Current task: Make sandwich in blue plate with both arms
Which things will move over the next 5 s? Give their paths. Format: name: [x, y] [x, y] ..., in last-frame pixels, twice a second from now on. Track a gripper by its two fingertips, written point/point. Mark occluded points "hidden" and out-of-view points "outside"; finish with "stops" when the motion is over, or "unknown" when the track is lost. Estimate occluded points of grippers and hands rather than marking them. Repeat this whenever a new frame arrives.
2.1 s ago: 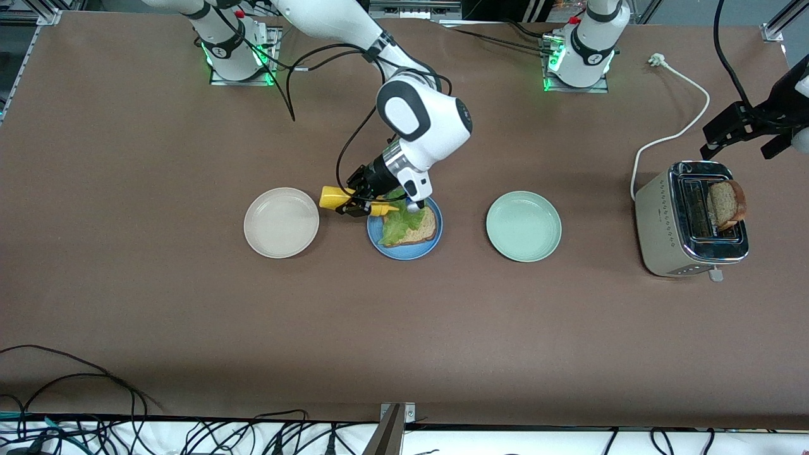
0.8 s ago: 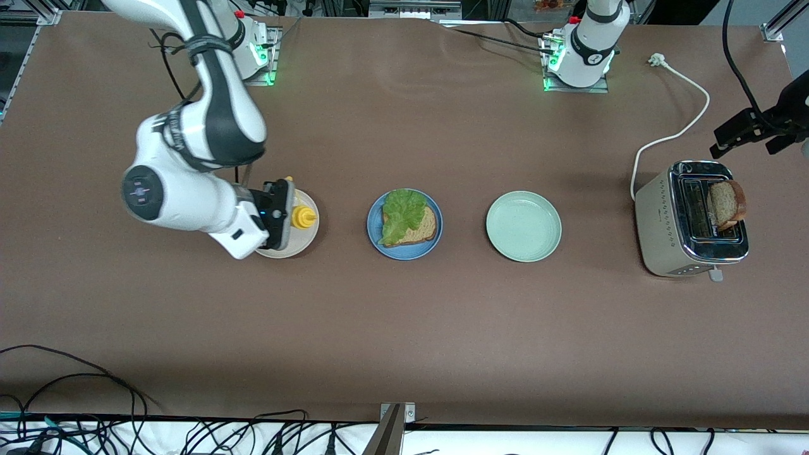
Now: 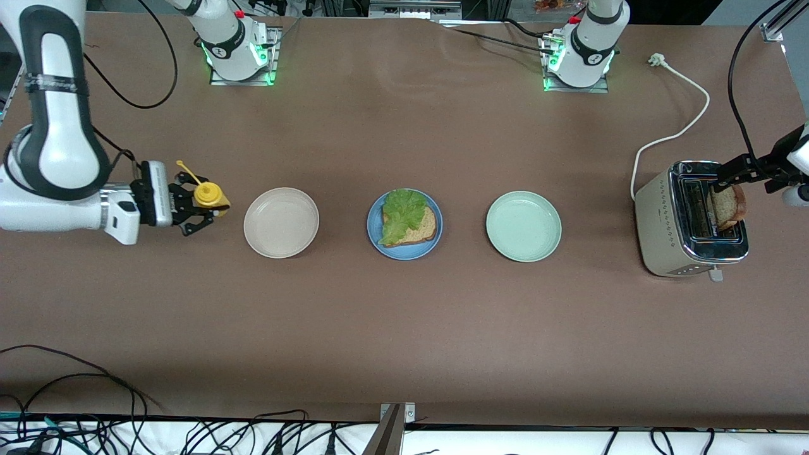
yellow mustard bottle: [210, 196] [193, 194] [182, 195] [184, 203] [211, 210] stops
slice of toast: [724, 205] [724, 205] [724, 205] [724, 205] [724, 205] [724, 203] [731, 202] [747, 190] [720, 190] [667, 192] [587, 198]
robot's left gripper: [717, 187]/[765, 188] [718, 197]/[764, 196] [727, 204]/[769, 205] [710, 202]/[747, 204] [715, 202]/[733, 204] [723, 199]/[729, 199] [739, 195]/[744, 196] [761, 179]/[766, 179] [761, 168]/[766, 169] [678, 179]/[682, 179] [597, 183]/[600, 183]
robot's right gripper: [227, 207]/[226, 199] [193, 195]/[192, 188] [207, 204]/[206, 197] [204, 214]/[204, 207] [229, 220]/[229, 213] [227, 227]/[227, 208] [202, 225]/[200, 195] [154, 213]/[152, 179] [111, 209]/[115, 173] [98, 213]/[118, 176] [96, 215]/[137, 194]

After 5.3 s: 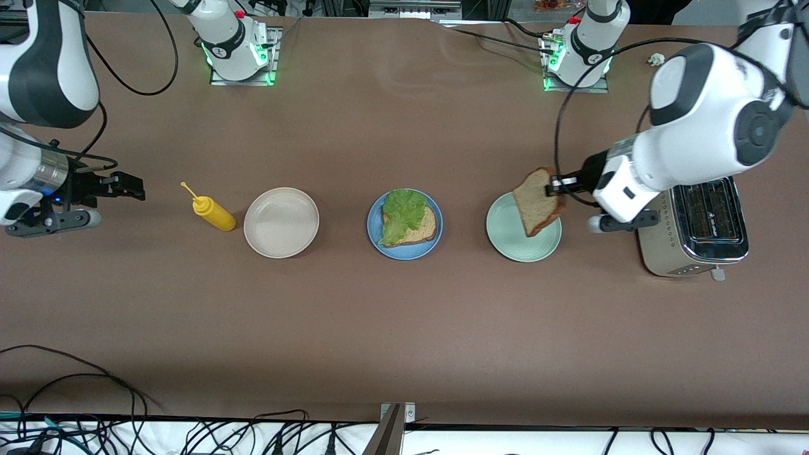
slice of toast: [538, 201] [461, 211] [407, 210] [385, 211] [382, 215] [388, 219] stops
robot's left gripper: [548, 190]/[552, 190] [468, 201]/[471, 201] [412, 200]/[415, 199] [386, 200]/[389, 200] [387, 207]/[390, 207] [392, 211]/[396, 210] [404, 217]/[421, 215] [422, 218]/[449, 216] [494, 221]/[521, 219] [563, 222]/[594, 222] [616, 216]/[655, 223]
robot's right gripper: [96, 203]/[140, 196] [58, 164]/[105, 169] [40, 154]/[89, 159] [42, 151]/[91, 157] [31, 146]/[82, 152] stops

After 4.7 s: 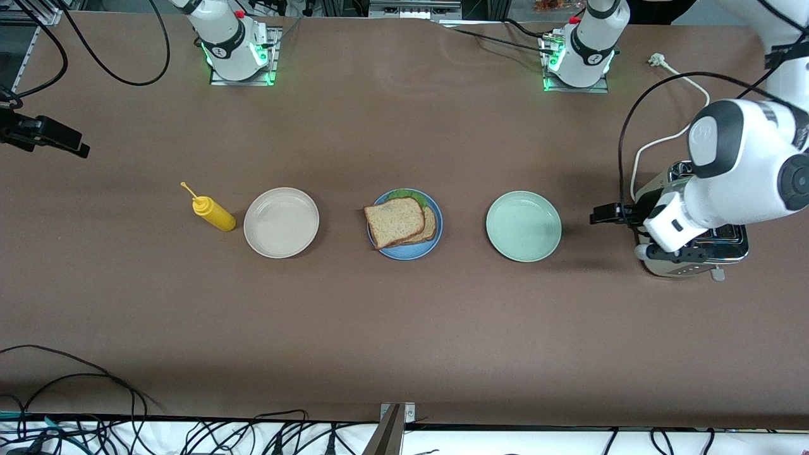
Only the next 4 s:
robot's left gripper: [589, 219]/[624, 223] [641, 213]/[684, 223] [669, 196]/[720, 209] [694, 169]/[752, 178] [691, 163]/[750, 168] [690, 151]/[748, 154] [690, 144]/[748, 147] [695, 143]/[753, 145] [689, 147]/[746, 150]

